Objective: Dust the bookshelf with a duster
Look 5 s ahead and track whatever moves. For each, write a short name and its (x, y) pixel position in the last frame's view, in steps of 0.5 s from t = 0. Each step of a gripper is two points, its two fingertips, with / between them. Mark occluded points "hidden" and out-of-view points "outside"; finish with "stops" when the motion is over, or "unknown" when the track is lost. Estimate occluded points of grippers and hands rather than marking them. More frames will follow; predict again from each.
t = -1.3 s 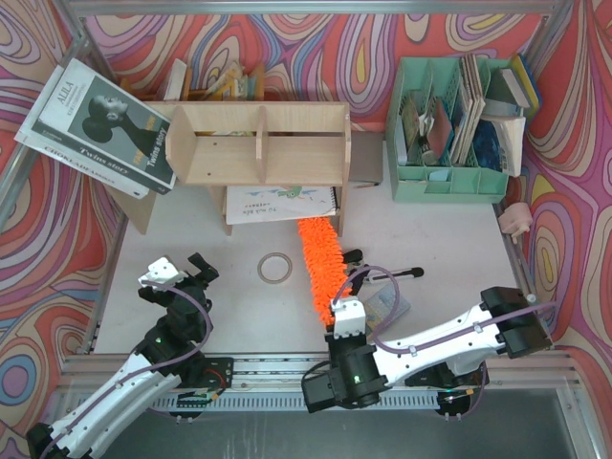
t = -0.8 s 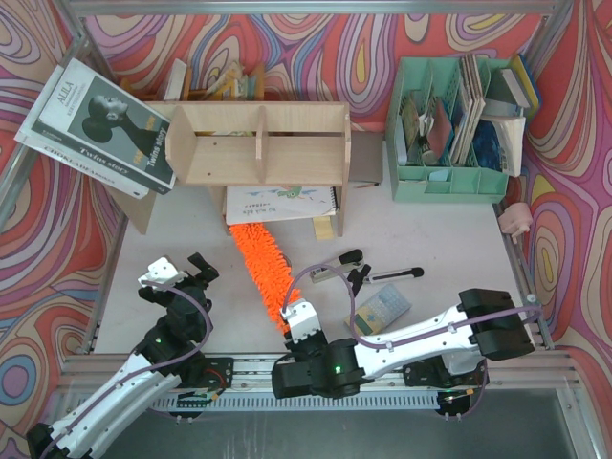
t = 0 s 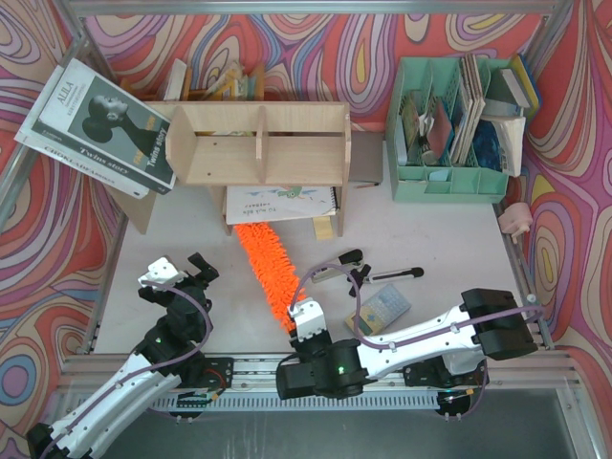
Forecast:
orange fluffy duster: (273, 269) (293, 268) (313, 267) (333, 267) (333, 255) (332, 249) (309, 249) (286, 250) (263, 250) (267, 264) (270, 271)
robot's right gripper: (303, 345)/(311, 341) (327, 338)/(337, 337) (320, 339)/(329, 338) (334, 336)/(344, 337) (333, 332)/(342, 333) (332, 332)/(341, 332) (322, 334)/(332, 333) (300, 342)/(309, 338) (297, 339)/(305, 335) (299, 344)/(308, 339) (307, 350)/(315, 345)

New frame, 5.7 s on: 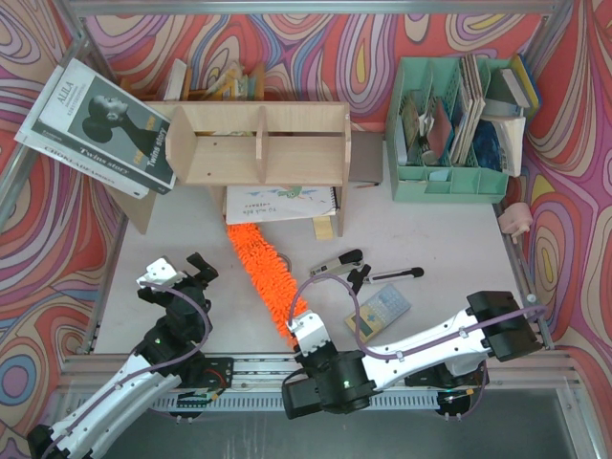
orange fluffy duster: (273, 281) (272, 287) (253, 299) (245, 274) (235, 251) (223, 254) (197, 249) (192, 232) (193, 231) (194, 230) (202, 232)
robot's left gripper: (166, 273)/(196, 254) (166, 273)/(196, 254) (159, 278)/(188, 257) (158, 280)/(186, 258) (155, 282)/(183, 259) (154, 284)/(181, 260) (151, 286)/(178, 261) (149, 287)/(175, 262) stops
robot's right gripper: (312, 359)/(320, 354) (314, 365)/(322, 359) (309, 372)/(316, 366) (298, 357)/(306, 350) (291, 321)/(299, 315) (292, 316)/(298, 309) (260, 305)/(265, 298) (246, 291)/(253, 285) stops

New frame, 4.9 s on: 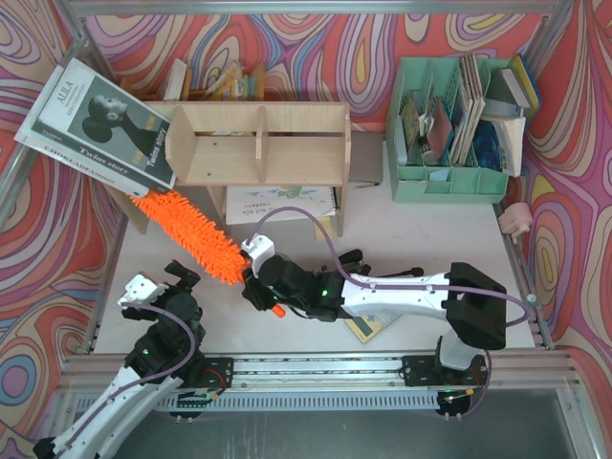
orange fluffy duster: (194, 233) (221, 230) (204, 239) (188, 246) (198, 260) (194, 251) (193, 246) (194, 245) (196, 244) (195, 232) (196, 238)
robot's right gripper: (244, 293)/(250, 287) (258, 294)/(266, 290) (241, 305)/(248, 299) (240, 308)/(247, 302) (251, 317)/(258, 312) (247, 309)/(253, 303) (256, 320)/(262, 314) (241, 290)/(248, 284) (244, 303)/(250, 297) (242, 293)/(249, 288) (240, 297)/(247, 292)

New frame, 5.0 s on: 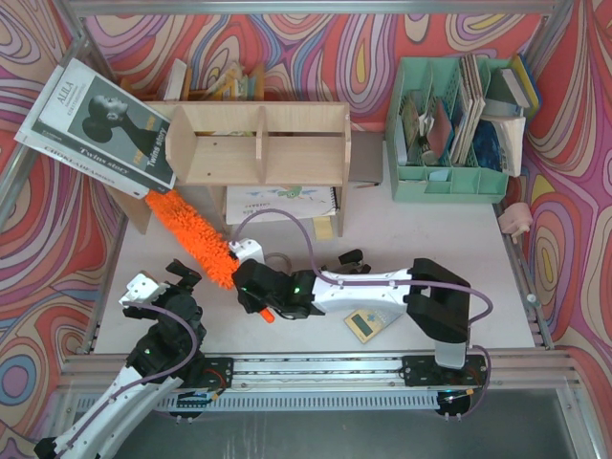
orange fluffy duster: (196, 238) (196, 238) (196, 238) (206, 235) (209, 237) (216, 248) (214, 249) (219, 251) (216, 256) (215, 252) (229, 261)
robot's right gripper: (241, 298)/(248, 294) (234, 290)/(242, 285) (237, 296)/(245, 291) (244, 298)/(252, 294) (221, 304)/(231, 303) (222, 323)/(232, 323) (218, 325)/(228, 324) (230, 325)/(239, 325) (228, 329)/(238, 327) (230, 324)/(240, 322) (258, 328)/(267, 323)

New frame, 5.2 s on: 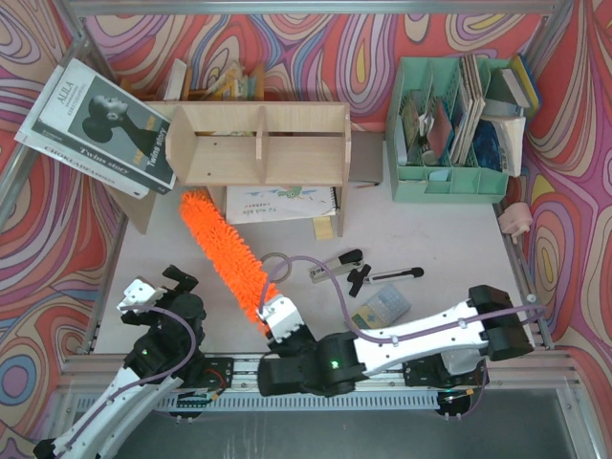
orange fluffy duster: (237, 267) (249, 285) (240, 291) (300, 229) (360, 168) (397, 126) (395, 117) (373, 141) (363, 179) (370, 142) (364, 211)
robot's right gripper: (284, 341)/(292, 335) (322, 354)/(328, 346) (329, 350)/(334, 340) (326, 309)/(334, 300) (377, 270)/(387, 266) (389, 245)/(400, 244) (386, 215)/(396, 215) (370, 227)/(379, 227) (367, 257)/(376, 256) (370, 229)/(379, 230) (368, 280)/(376, 280)

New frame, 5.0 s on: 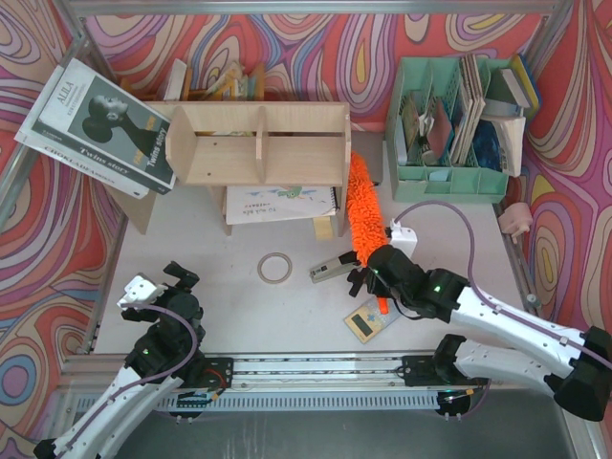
orange fluffy duster: (364, 212) (364, 193) (361, 204) (366, 187) (362, 217) (361, 213) (361, 214) (363, 143) (317, 124) (260, 156) (230, 173)
robot's right gripper: (368, 280)/(376, 280) (363, 247)/(372, 248) (358, 283)/(366, 283) (362, 262)/(371, 262) (366, 290)/(374, 290) (361, 287)/(369, 287) (362, 289)/(370, 289) (370, 239)/(379, 238) (328, 225)/(338, 222) (294, 253)/(302, 247) (303, 245)/(312, 239)

